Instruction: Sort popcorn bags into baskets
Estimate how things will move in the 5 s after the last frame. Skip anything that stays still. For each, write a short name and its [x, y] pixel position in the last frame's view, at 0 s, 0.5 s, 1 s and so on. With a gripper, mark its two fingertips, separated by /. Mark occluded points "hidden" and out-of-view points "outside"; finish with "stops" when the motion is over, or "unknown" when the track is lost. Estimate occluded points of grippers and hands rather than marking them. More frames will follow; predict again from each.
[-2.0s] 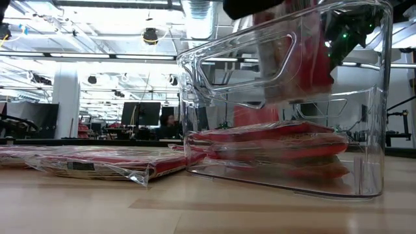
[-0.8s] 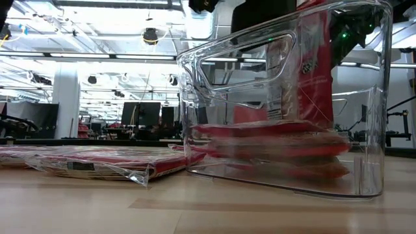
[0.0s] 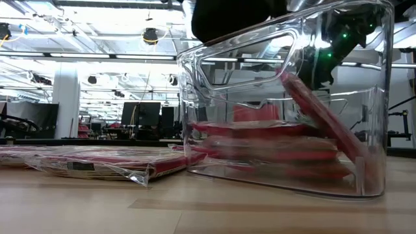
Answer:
red popcorn bag: [330, 129] [311, 129] [307, 129] [307, 129] [307, 116] [308, 84] [308, 52] [275, 90] [238, 77] [240, 99] [262, 114]
clear plastic basket: [287, 107] [275, 106] [273, 105] [273, 105] [273, 105] [272, 105] [271, 105] [264, 105] [257, 106] stops
red popcorn bag: [118, 163] [106, 163] [104, 162] [104, 162] [104, 162] [103, 162] [103, 162] [99, 162] stops
red popcorn bag: [259, 130] [245, 131] [242, 131] [242, 131] [243, 131] [245, 131] [247, 131] [239, 131] stops
red popcorn bag: [268, 149] [253, 149] [250, 150] [250, 150] [250, 149] [250, 149] [251, 149] [245, 149] [240, 148] stops
red popcorn bag: [280, 169] [262, 170] [259, 170] [259, 170] [258, 170] [258, 170] [257, 170] [251, 168] [246, 166] stops
robot's left gripper: [289, 3]/outside outside outside outside outside outside outside outside outside outside outside
robot's right gripper: [288, 93]/[296, 95] [283, 70]/[280, 76] outside/[311, 1] [355, 34]/[309, 46] [336, 105]/[295, 107] [327, 108]/[324, 108] [323, 72]/[319, 73] [299, 90]/[294, 91] [271, 83]/[260, 85] [265, 81]/[238, 88] [246, 58]/[230, 63]

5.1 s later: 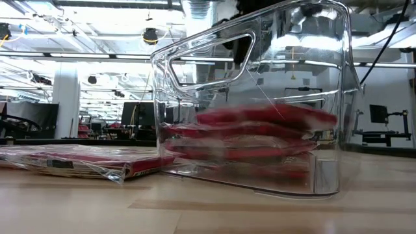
red popcorn bag: [266, 117] [294, 132] [294, 132] [294, 132] [281, 116] [261, 90] [251, 105] [248, 114] [248, 115] [248, 115] [243, 116]
robot's right gripper: [248, 55]/[234, 60] [316, 82]/[313, 84] [339, 75]/[317, 83] [313, 97]/[280, 106] [310, 110]/[308, 111] [285, 77]/[284, 78] [259, 98]/[248, 100] [245, 92]/[228, 95] [310, 41]/[305, 44] [334, 78]/[333, 79] [349, 134]/[348, 135]

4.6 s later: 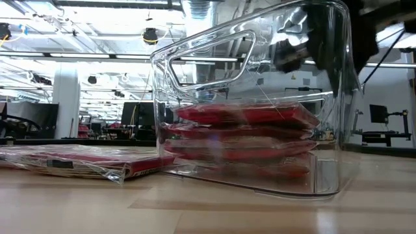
red popcorn bag: [248, 115] [242, 116] [237, 118] [238, 118] [243, 119] [246, 119] [247, 119] [248, 118] [260, 119] [261, 120] [251, 119]
clear plastic basket: [257, 106] [257, 107] [256, 109] [261, 109] [269, 109] [272, 109] [272, 109] [273, 109] [285, 108] [284, 108] [275, 108]
red popcorn bag: [238, 132] [237, 132] [235, 133] [238, 133] [245, 134] [247, 134] [247, 134] [248, 133] [261, 134] [262, 134] [253, 134]
red popcorn bag: [239, 148] [238, 148] [236, 148] [239, 148] [246, 148] [248, 148] [248, 148] [250, 148] [263, 148] [264, 148] [255, 147]
red popcorn bag: [246, 166] [244, 165] [242, 164] [245, 164] [251, 164] [254, 164] [254, 164] [255, 164] [272, 165] [273, 165] [263, 164]
robot's right gripper: [341, 90]/[340, 90] [344, 141]/[343, 141] [309, 137]/[305, 136] [325, 131]/[318, 130] [319, 146]/[313, 145] [281, 48]/[280, 48] [322, 95]/[322, 95] [345, 129]/[345, 129] [347, 149]/[347, 149] [338, 134]/[338, 134] [346, 164]/[346, 164]

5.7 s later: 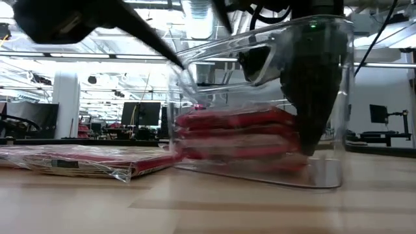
red popcorn bag: [236, 119] [249, 121] [260, 122] stops
clear plastic basket: [261, 109] [272, 112] [282, 114] [279, 114] stops
red popcorn bag: [239, 133] [250, 133] [260, 133] stops
red popcorn bag: [240, 147] [252, 146] [261, 146] stops
red popcorn bag: [246, 163] [256, 161] [265, 160] stops
robot's left gripper: [201, 61]/[240, 25] [222, 59]/[259, 25] [229, 62]/[265, 29] [236, 58]/[275, 22] [237, 55]/[279, 17] outside [176, 88]/[196, 79] [195, 106]/[206, 96] [170, 127]/[182, 118] [167, 142]/[181, 132] [173, 154]/[188, 140]
robot's right gripper: [302, 150]/[303, 150] [312, 136]/[312, 136] [336, 145]/[336, 145] [301, 147]/[301, 147] [334, 100]/[333, 102] [339, 17]/[336, 26] [331, 14]/[331, 25] [338, 21]/[341, 29] [340, 33]/[346, 41] [332, 31]/[341, 39] [332, 31]/[340, 39]

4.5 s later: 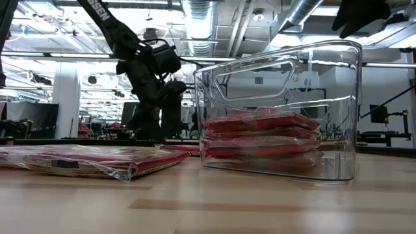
red popcorn bag: [189, 150] [189, 150] [195, 150] [202, 135] [204, 104] [206, 58] [217, 18] [226, 16] [236, 22] [246, 23] [242, 45]
robot's left gripper: [167, 142]/[181, 132] [173, 154]/[188, 140] [189, 161]/[194, 155] [202, 124]/[202, 124] [208, 78]/[208, 78] [208, 26]/[208, 26] outside outside outside outside outside

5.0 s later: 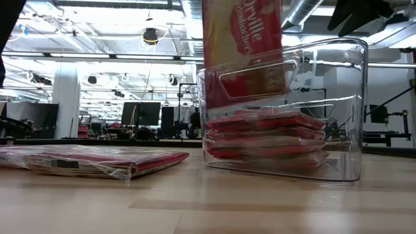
red popcorn bag: [242, 45] [247, 62] [255, 90] [256, 93] [263, 109] stops
robot's left gripper: outside [243, 3]/[243, 3] [257, 44]/[257, 44] [261, 60]/[261, 60] [273, 64]/[269, 61] [197, 15]/[193, 1] [115, 47]/[115, 33] outside/[14, 101] outside outside outside
robot's right gripper: [328, 31]/[339, 38] [328, 31]/[339, 38] [328, 31]/[339, 38] [328, 31]/[339, 38] [329, 31]/[340, 38] [332, 27]/[341, 36] stops

